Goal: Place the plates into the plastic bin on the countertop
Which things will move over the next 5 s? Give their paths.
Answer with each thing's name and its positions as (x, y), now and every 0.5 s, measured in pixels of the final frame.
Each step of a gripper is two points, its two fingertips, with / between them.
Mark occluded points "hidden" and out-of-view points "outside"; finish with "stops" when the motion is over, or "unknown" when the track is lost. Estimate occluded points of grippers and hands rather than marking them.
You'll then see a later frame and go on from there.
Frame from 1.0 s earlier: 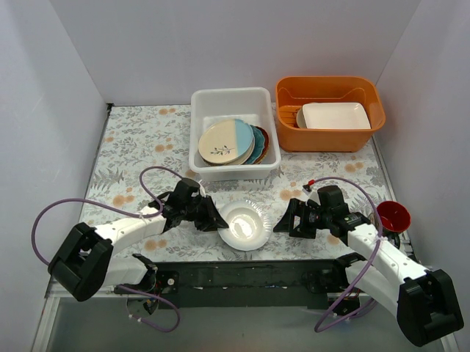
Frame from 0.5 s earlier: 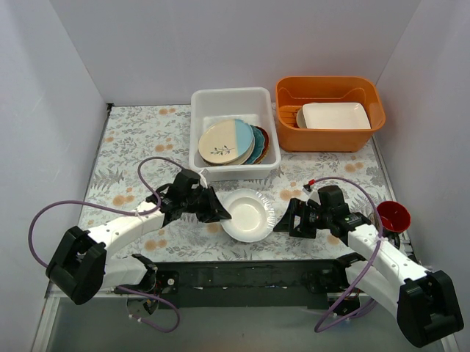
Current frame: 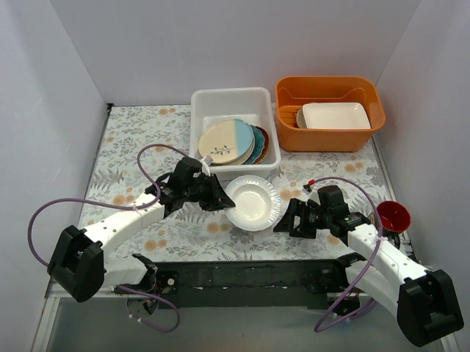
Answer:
white deep plate: (252, 203) (253, 197) (257, 186) (249, 176) (233, 157) (229, 143) (227, 133) (228, 132) (228, 135) (226, 134) (225, 133)
robot's left gripper: (233, 206)/(235, 205) (235, 199)/(236, 199) (239, 188)/(240, 188) (231, 180)/(233, 179) (214, 161)/(215, 160) (213, 149)/(214, 148) (209, 141)/(211, 139) (211, 138)/(212, 137) (213, 143)/(214, 141) (211, 147)/(215, 143) (200, 148)/(216, 136)

